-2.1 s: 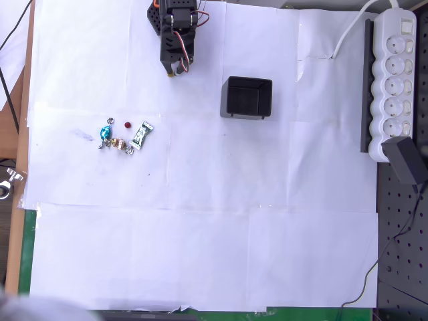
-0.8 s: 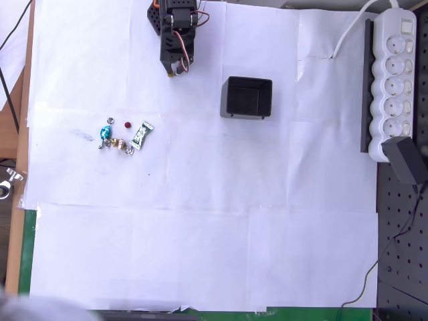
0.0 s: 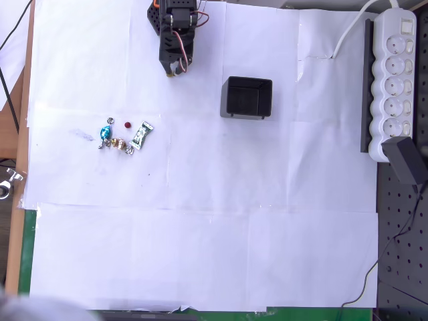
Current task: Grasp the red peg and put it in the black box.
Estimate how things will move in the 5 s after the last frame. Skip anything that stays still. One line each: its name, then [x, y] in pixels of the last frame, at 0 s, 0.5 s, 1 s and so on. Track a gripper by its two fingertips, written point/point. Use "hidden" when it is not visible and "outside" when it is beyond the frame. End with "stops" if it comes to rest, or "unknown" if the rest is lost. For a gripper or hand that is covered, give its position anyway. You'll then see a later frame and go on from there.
black robot gripper: [170, 76]/[175, 76] [170, 80]/[176, 78] [169, 111]/[174, 110] [160, 118]/[166, 117] [150, 119]/[156, 119] [135, 116]/[140, 116] [119, 112]/[124, 113] [117, 109]/[121, 110] [127, 108]/[133, 109] [133, 108]/[144, 112] [131, 110]/[143, 116]

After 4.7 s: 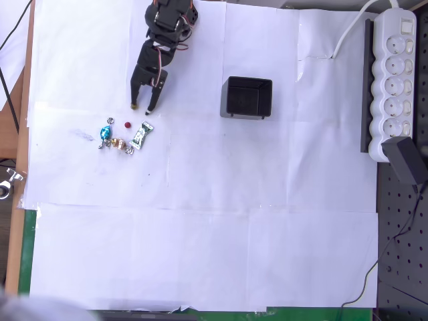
black robot gripper: [134, 109]/[146, 114] [128, 111]/[140, 117] [125, 115]/[136, 121] [124, 118]/[136, 123] [124, 119]/[135, 125] [123, 120]/[134, 126] stops

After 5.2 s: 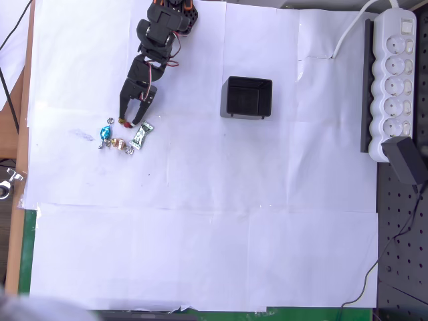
small red peg: [126, 124] [126, 124] [126, 125] [128, 122] [137, 108] [165, 95] [211, 92] [240, 101] [240, 106] hidden hidden
black robot gripper: [122, 123]/[130, 127] [122, 123]/[129, 127] [122, 123]/[129, 127] [124, 121]/[131, 125] [133, 107]/[141, 110] [161, 94]/[169, 97] [207, 91]/[215, 93] [237, 99]/[255, 100] [242, 101]/[283, 100] [235, 111]/[262, 108] [209, 111]/[218, 109]

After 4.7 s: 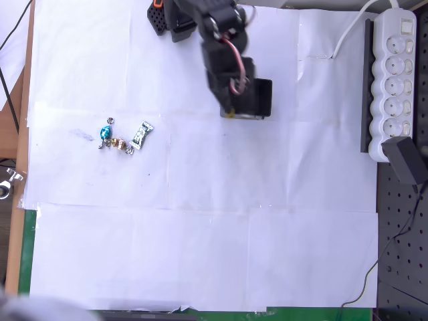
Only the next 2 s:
black robot gripper: [229, 116]/[240, 114] [195, 107]/[203, 105] [168, 91]/[173, 91] [167, 76]/[172, 75] [167, 76]/[172, 75]

